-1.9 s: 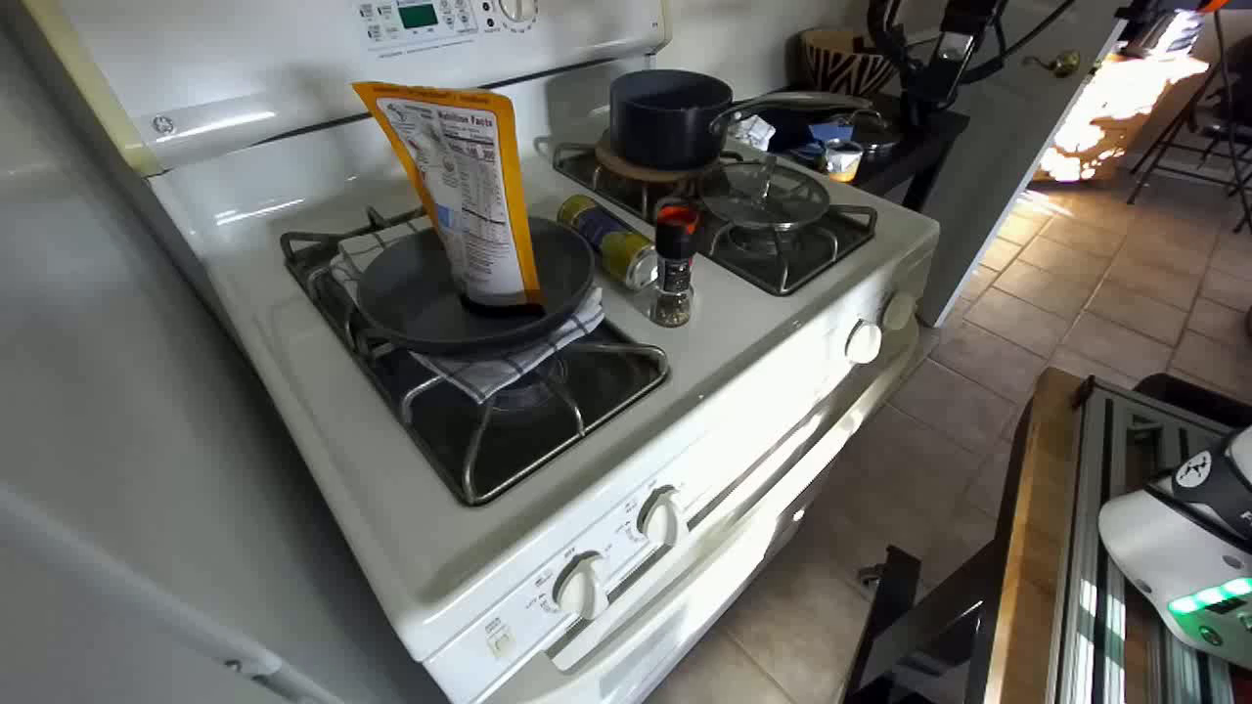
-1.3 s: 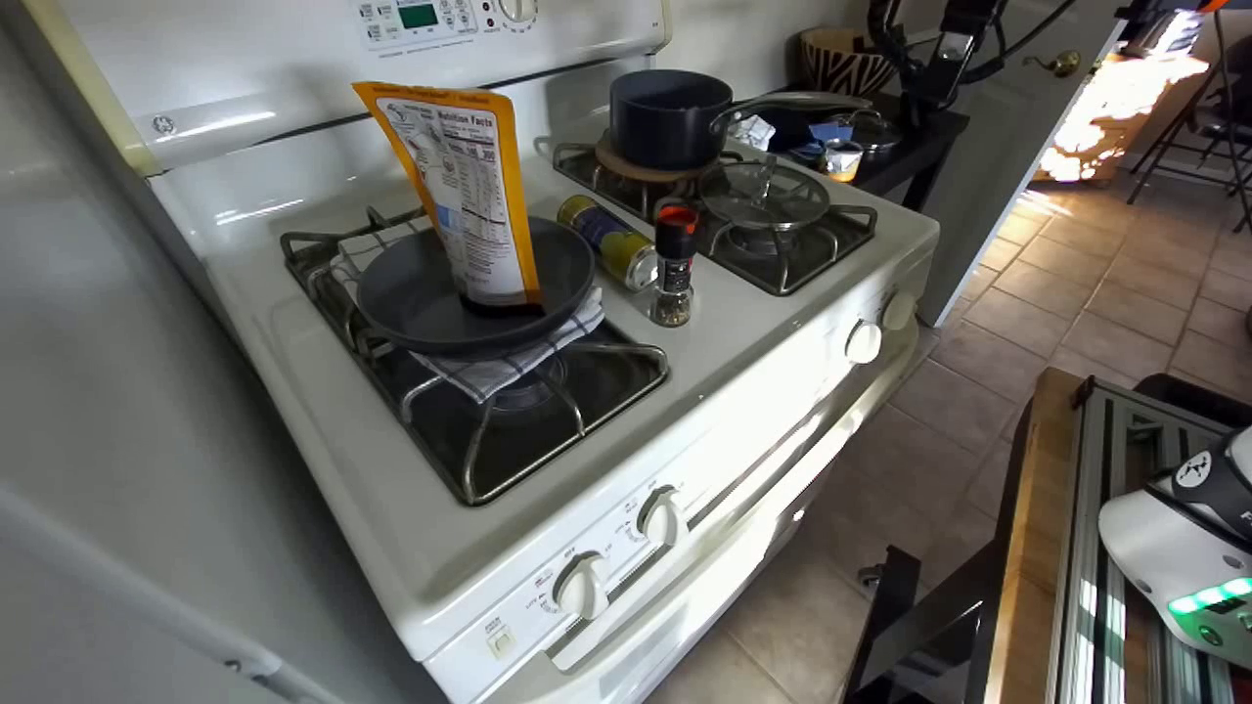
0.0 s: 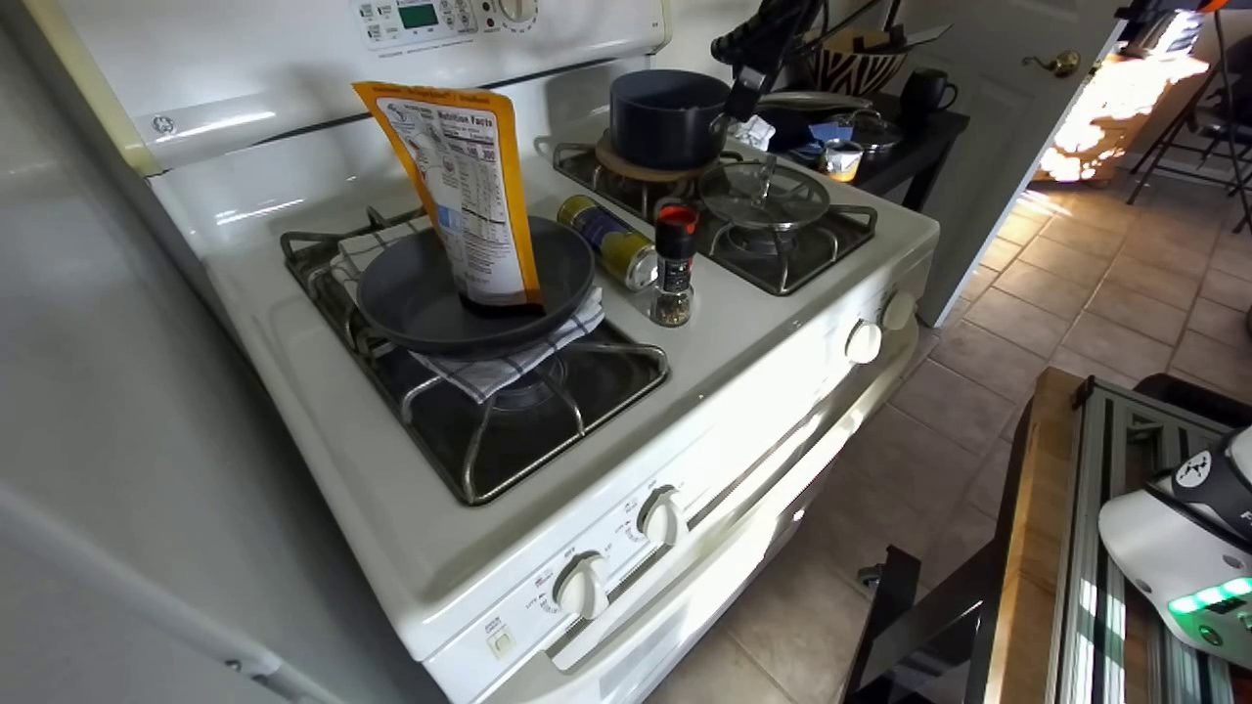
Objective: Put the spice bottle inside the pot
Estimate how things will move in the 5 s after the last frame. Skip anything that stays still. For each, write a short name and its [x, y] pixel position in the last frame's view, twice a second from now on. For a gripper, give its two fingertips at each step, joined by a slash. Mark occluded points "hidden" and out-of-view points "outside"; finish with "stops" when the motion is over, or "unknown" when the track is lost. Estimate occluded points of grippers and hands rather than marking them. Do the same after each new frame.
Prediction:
spice bottle with red and black cap: [673, 262] [673, 262] [673, 262] [673, 262] [673, 262] [672, 255] [703, 167] [739, 60] hidden [718, 2] [688, 16]
black robot gripper: [728, 141]/[712, 129] [710, 188]/[692, 172] [691, 228]/[669, 208] [683, 241]/[658, 220] [683, 238]/[656, 219] [681, 230]/[657, 213] [720, 140]/[695, 126] [762, 36]/[738, 27] outside outside [689, 4]/[665, 0]

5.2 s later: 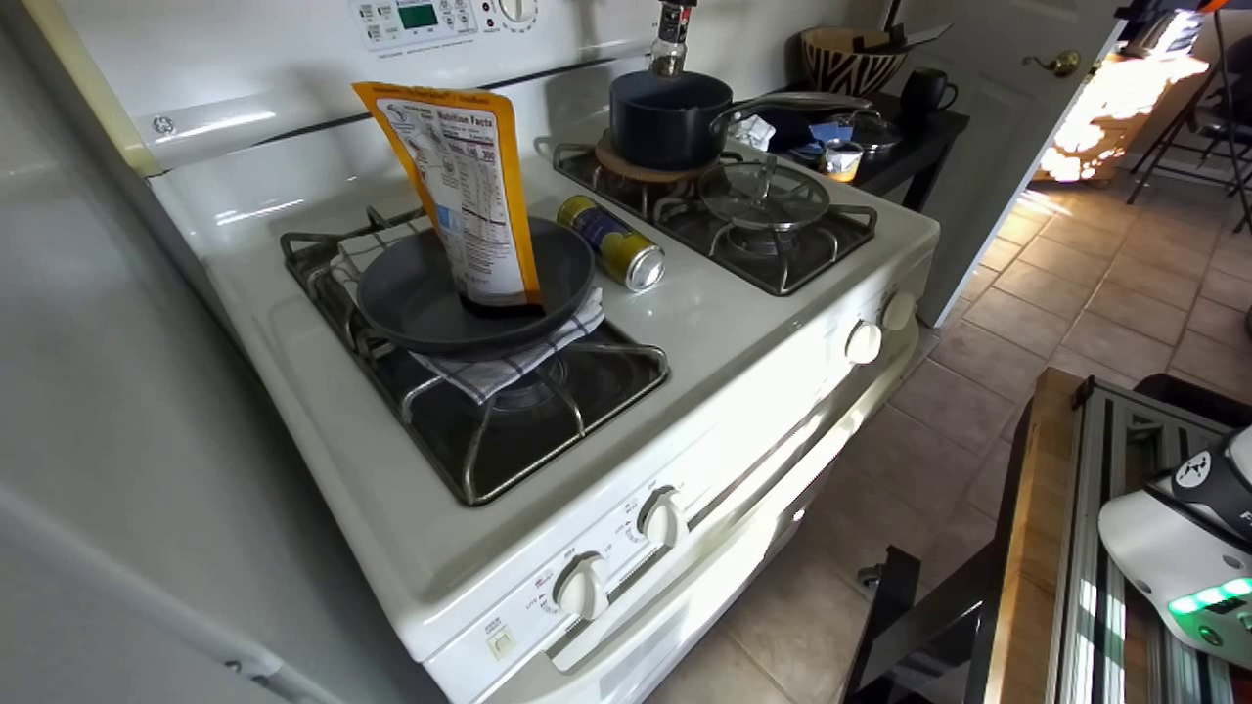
spice bottle with red and black cap: [673, 23] [678, 39] [682, 54] [687, 68] [691, 59] [693, 55] [693, 65] [690, 75] [682, 87] [668, 109] [660, 108]
black robot gripper: [689, 4]/[665, 0] [693, 21]/[668, 17] [697, 39]/[672, 35] [701, 54]/[675, 50] [704, 46]/[679, 42] [707, 39]/[682, 35] [706, 48]/[681, 44] [703, 60]/[677, 56] stops

